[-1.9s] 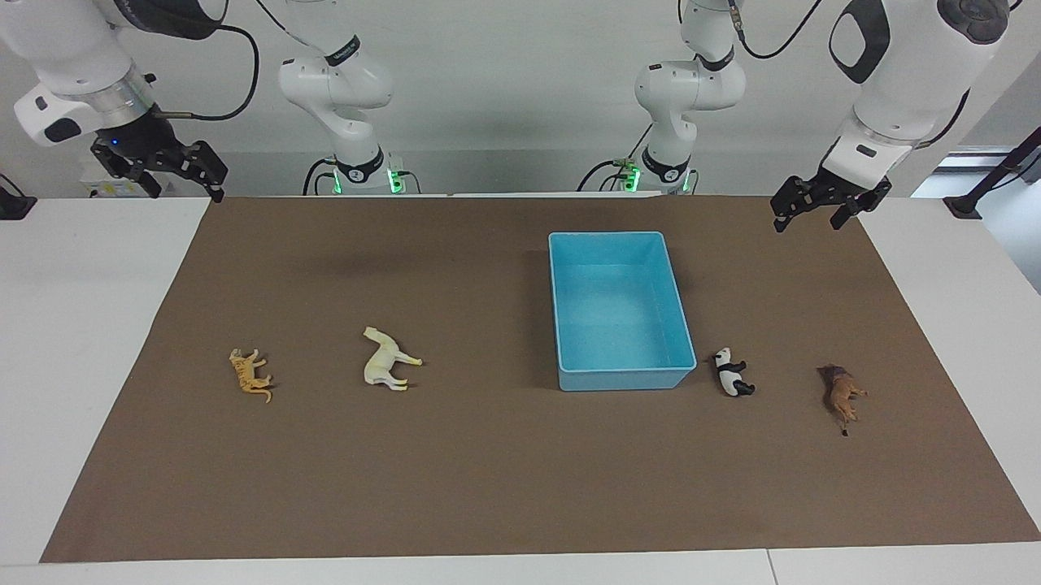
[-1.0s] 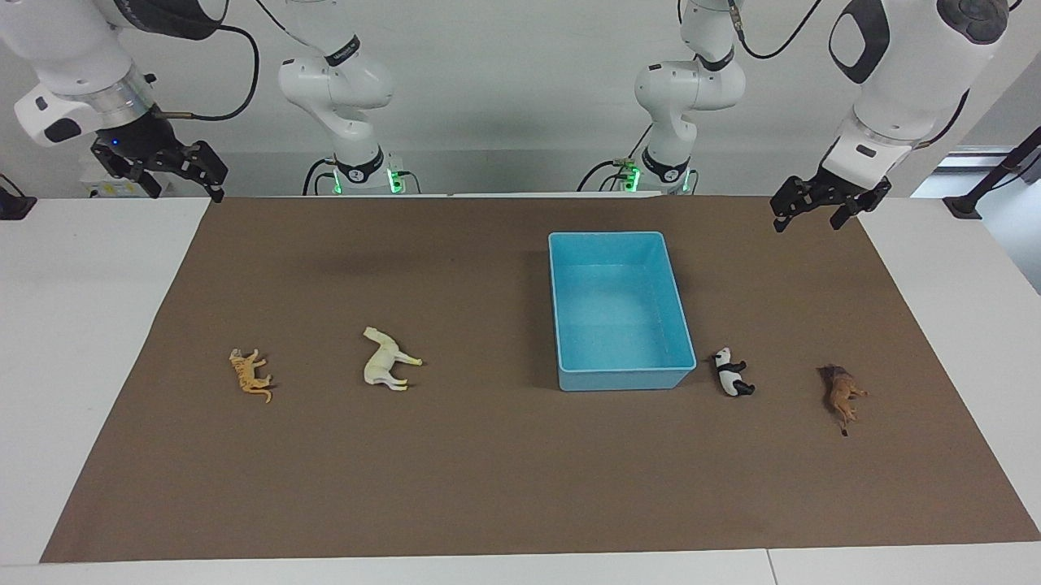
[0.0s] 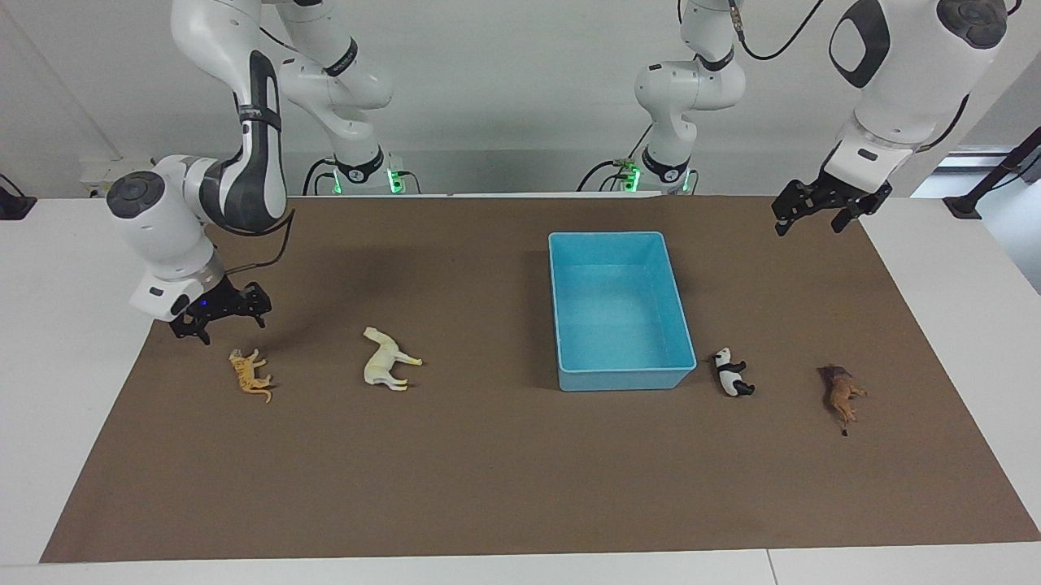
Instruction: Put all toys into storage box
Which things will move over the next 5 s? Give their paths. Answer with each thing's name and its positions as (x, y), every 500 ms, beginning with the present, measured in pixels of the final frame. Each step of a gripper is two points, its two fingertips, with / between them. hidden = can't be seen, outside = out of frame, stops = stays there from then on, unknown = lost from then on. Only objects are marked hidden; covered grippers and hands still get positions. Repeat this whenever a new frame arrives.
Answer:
orange toy tiger: (250, 374) (250, 374) (250, 374) (250, 374) (247, 376) (222, 353) (205, 293) (213, 266) (417, 240) (591, 275) (597, 315)
black and white toy panda: (732, 374) (732, 374) (732, 374) (732, 374) (736, 374) (749, 355) (663, 321) (577, 308) stops
robot's left gripper: (783, 232)/(835, 228) (747, 319)/(794, 315) (717, 348)/(760, 342) (702, 362)/(743, 356) (718, 366)/(733, 364) (733, 355)/(749, 353) (642, 289)/(658, 285) (643, 285)/(689, 274) (810, 302)/(862, 303) (834, 338)/(885, 342) (832, 365)/(881, 369)
robot's right gripper: (209, 341)/(260, 326) (214, 360)/(262, 341) (216, 371)/(263, 349) (223, 376)/(267, 357) (231, 376)/(259, 363) (213, 363)/(243, 349) (184, 284)/(218, 271) (197, 263)/(233, 251) (399, 236)/(433, 231) (578, 266)/(607, 266) (590, 274)/(628, 277)

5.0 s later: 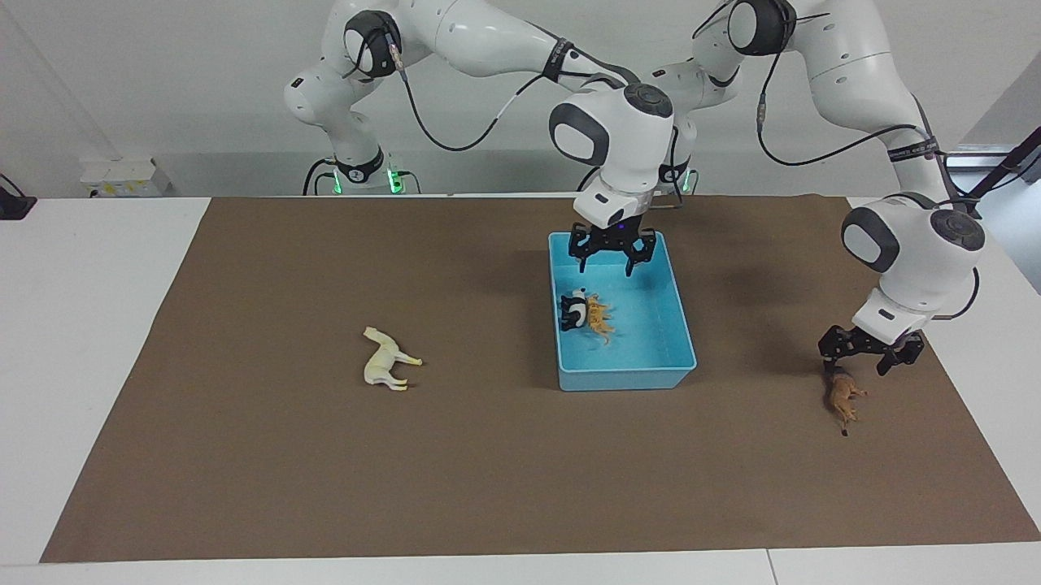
cream toy horse: (385, 361) (385, 361) (385, 361) (385, 361) (385, 361) (386, 362) (387, 367) (410, 323) (535, 295) (612, 312) (624, 340)
brown toy lion: (841, 393) (841, 393) (840, 393) (829, 391) (794, 381) (693, 334) (645, 309) (640, 317) stops
robot's left gripper: (832, 366)/(882, 370) (830, 375)/(879, 379) (826, 379)/(863, 381) (829, 385)/(850, 384) (786, 370)/(808, 367) (679, 323)/(700, 317) (633, 298)/(657, 291) (676, 309)/(721, 297) (749, 294)/(798, 283) (757, 275)/(809, 265) (763, 275)/(814, 265)
robot's right gripper: (586, 273)/(626, 276) (465, 280)/(517, 295) (368, 329)/(413, 350) (356, 337)/(398, 353) (359, 351)/(401, 366) (354, 360)/(394, 374) (375, 373)/(393, 379) (379, 341)/(383, 342) (551, 299)/(555, 300) (620, 312)/(631, 315) (598, 299)/(636, 315)

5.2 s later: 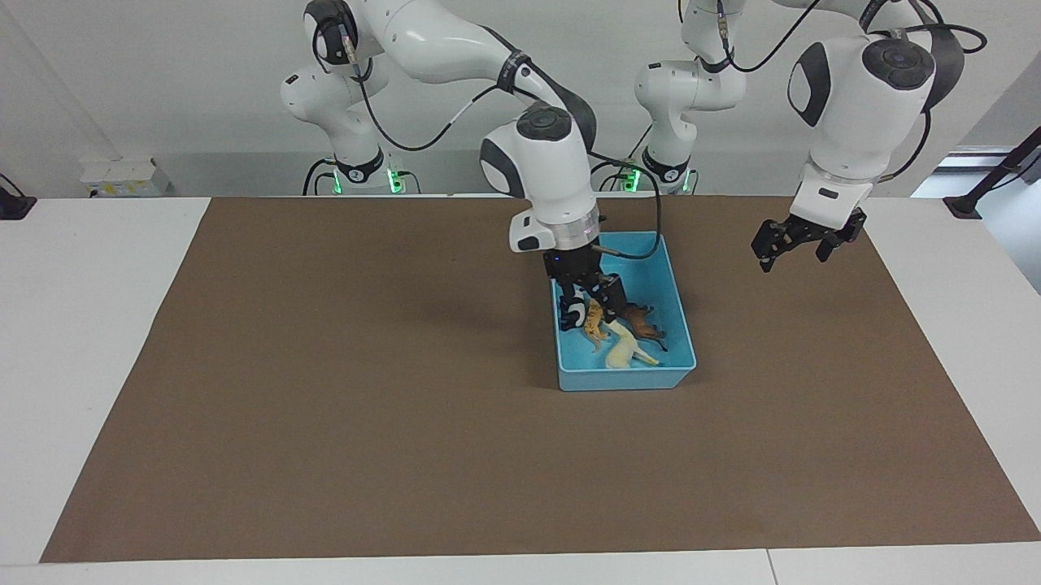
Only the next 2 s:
robot's left gripper: (768, 269)/(820, 258) (779, 235)/(831, 224) (777, 231)/(831, 223) (774, 230)/(827, 222) (764, 230)/(815, 224)
robot's right gripper: (574, 300)/(612, 321) (360, 306)/(408, 323) (183, 280)/(244, 278) (175, 213)/(236, 211) (164, 203)/(225, 203)

